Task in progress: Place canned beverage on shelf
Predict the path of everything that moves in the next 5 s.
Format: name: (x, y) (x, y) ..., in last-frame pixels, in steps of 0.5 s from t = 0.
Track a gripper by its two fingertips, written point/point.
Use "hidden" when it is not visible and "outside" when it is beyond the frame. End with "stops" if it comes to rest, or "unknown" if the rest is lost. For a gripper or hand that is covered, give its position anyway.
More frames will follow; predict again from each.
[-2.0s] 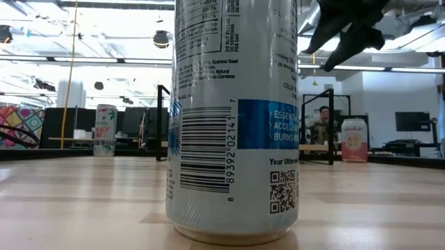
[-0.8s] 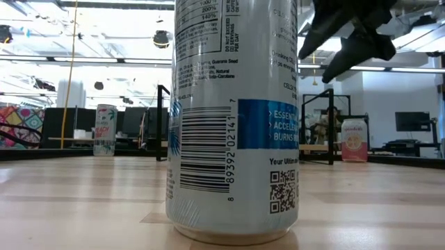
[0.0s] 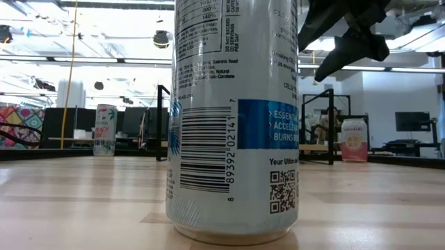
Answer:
pink and white beverage can: hidden hidden hidden hidden hidden hidden hidden hidden hidden (96, 104) (114, 122)
robot's left gripper: outside outside outside outside outside outside outside outside outside (84, 90)/(86, 75) (113, 116)/(122, 106)
robot's right gripper: (292, 65)/(312, 87) (292, 63)/(312, 87) (292, 63)/(312, 87) (294, 62)/(313, 86) (294, 62)/(312, 86) (294, 62)/(311, 85) (294, 62)/(312, 85) (294, 62)/(312, 85) (297, 64)/(311, 86) (302, 87)/(313, 97) (315, 88)/(325, 96)

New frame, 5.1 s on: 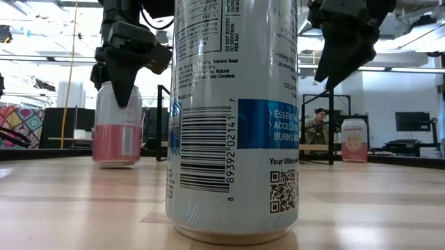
pink and white beverage can: (118, 125) (118, 127) (118, 128) (118, 128) (118, 128) (118, 128) (116, 128) (117, 126) (123, 124) (130, 125) (137, 121)
robot's left gripper: (114, 117)/(125, 107) (122, 109)/(130, 98) (157, 63)/(143, 51) (143, 53)/(96, 43) (138, 83)/(89, 77) (145, 92)/(98, 87) (141, 126)/(94, 119) (136, 121)/(102, 115) (135, 121)/(125, 111) (138, 121)/(125, 106) (141, 121)/(134, 105)
robot's right gripper: (315, 89)/(325, 97) (310, 92)/(322, 99) (305, 88)/(318, 98) (304, 87)/(318, 98) (301, 86)/(315, 97) stops

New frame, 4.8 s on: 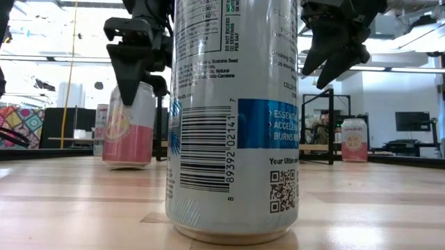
pink and white beverage can: (129, 126) (153, 112) (166, 113) (171, 125) (176, 129) (182, 127) stops
robot's left gripper: (140, 121)/(130, 104) (151, 109)/(148, 93) (171, 107)/(170, 94) (177, 121)/(180, 109) (174, 121)/(178, 110) (181, 122)/(186, 114) (186, 122)/(192, 115) (185, 124)/(191, 116) (195, 106)/(193, 95) (188, 122)/(177, 116) (189, 124)/(184, 118)

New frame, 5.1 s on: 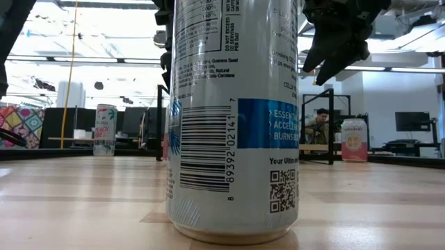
robot's left gripper: (189, 124)/(185, 118) (197, 111)/(195, 108) (224, 90)/(228, 86) (230, 109)/(234, 109) (227, 112)/(230, 112) (226, 106)/(229, 108) (199, 66)/(203, 69) (133, 53)/(136, 47) (117, 81)/(116, 74) (103, 114)/(103, 114) (110, 104)/(110, 104)
robot's right gripper: (303, 80)/(315, 92) (303, 80)/(315, 92) (303, 82)/(314, 92) (305, 83)/(316, 93) (305, 83)/(316, 93) (304, 83)/(315, 93) (283, 78)/(293, 89) (252, 87)/(261, 95) (245, 106)/(245, 106) (230, 116)/(230, 116) (227, 112)/(227, 112)

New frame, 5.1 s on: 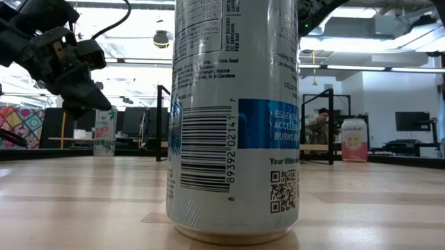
robot's left gripper: (110, 105)/(110, 104) (110, 105)/(110, 104) (110, 105)/(110, 104) (110, 105)/(110, 104) (109, 105)/(109, 104) (115, 108)/(115, 107) (121, 108)/(121, 107) (126, 59)/(125, 58) (114, 40)/(114, 39) (114, 61)/(114, 61) (99, 99)/(99, 99)
robot's right gripper: (224, 110)/(224, 110) (219, 102)/(219, 102) (220, 100)/(220, 100) (224, 102)/(224, 102) (233, 72)/(233, 72) (325, 42)/(325, 42) outside outside outside outside outside

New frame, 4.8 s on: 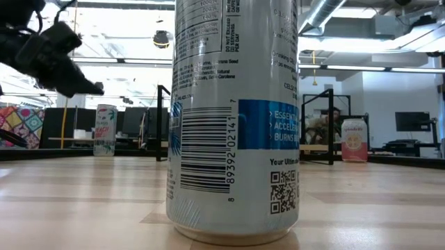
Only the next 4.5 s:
robot's left gripper: (104, 90)/(104, 90) (99, 99)/(99, 99) stops
robot's right gripper: outside (431, 32)/(438, 52) outside/(444, 61) outside outside outside outside outside outside outside

